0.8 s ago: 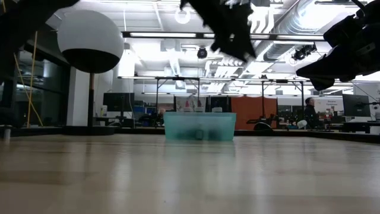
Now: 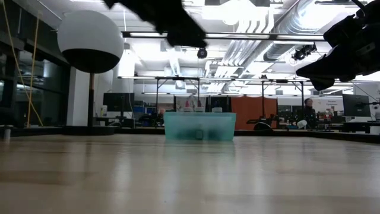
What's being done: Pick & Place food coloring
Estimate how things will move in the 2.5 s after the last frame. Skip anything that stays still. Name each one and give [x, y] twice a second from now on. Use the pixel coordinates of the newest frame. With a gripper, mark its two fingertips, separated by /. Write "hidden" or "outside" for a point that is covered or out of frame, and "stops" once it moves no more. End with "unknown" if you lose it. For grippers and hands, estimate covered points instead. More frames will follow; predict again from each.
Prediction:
robot's left gripper: [212, 40]/[212, 30] [150, 42]/[146, 31] [116, 30]/[105, 15] [106, 36]/[97, 20] [101, 41]/[93, 27] [100, 60]/[93, 47]

